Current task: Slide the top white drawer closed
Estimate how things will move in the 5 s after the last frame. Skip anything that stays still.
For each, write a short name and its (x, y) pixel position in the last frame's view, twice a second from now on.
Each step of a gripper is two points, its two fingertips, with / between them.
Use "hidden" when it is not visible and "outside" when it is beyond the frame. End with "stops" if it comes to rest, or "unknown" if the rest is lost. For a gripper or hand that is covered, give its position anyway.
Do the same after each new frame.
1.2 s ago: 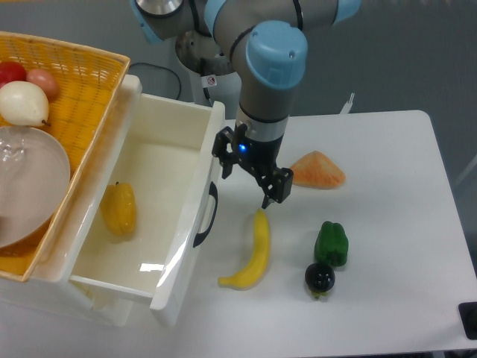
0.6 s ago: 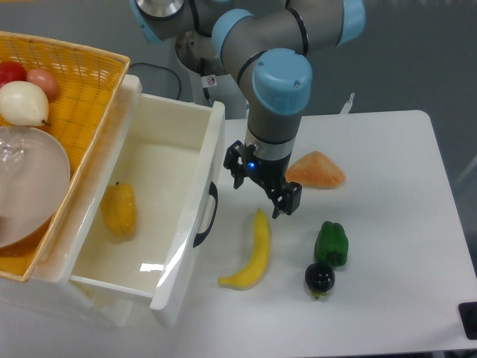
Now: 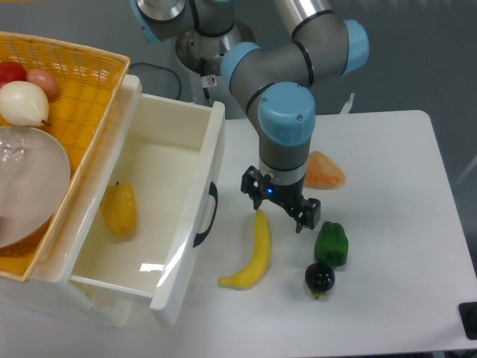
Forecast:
top white drawer: (148, 204) (148, 204) (148, 204) (148, 204) (146, 204) (142, 204) (130, 202) (113, 199) (99, 196) (87, 194) (82, 193)
yellow bell pepper: (118, 210) (118, 210) (118, 210) (118, 210) (118, 209) (115, 209) (105, 207) (95, 206) hidden hidden hidden
gripper: (299, 229)/(261, 206) (310, 231)/(268, 216) (305, 238)/(261, 230) (288, 242)/(245, 234) (279, 243)/(236, 235) (271, 245)/(229, 236) (260, 246)/(217, 236) (238, 244)/(196, 232) (225, 244)/(183, 230) (209, 245)/(169, 229) (206, 245)/(166, 229)

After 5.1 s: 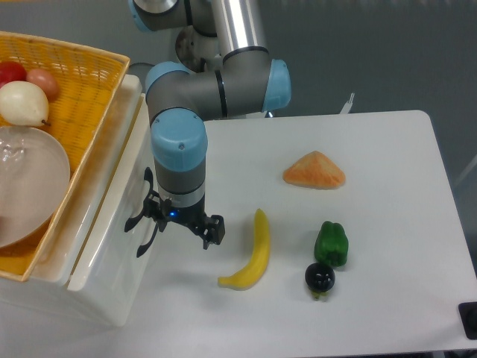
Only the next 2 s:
gripper: (206, 244)/(166, 228) (204, 245)/(164, 228) (219, 246)/(177, 231) (256, 236)/(217, 217) (293, 210)/(262, 180)

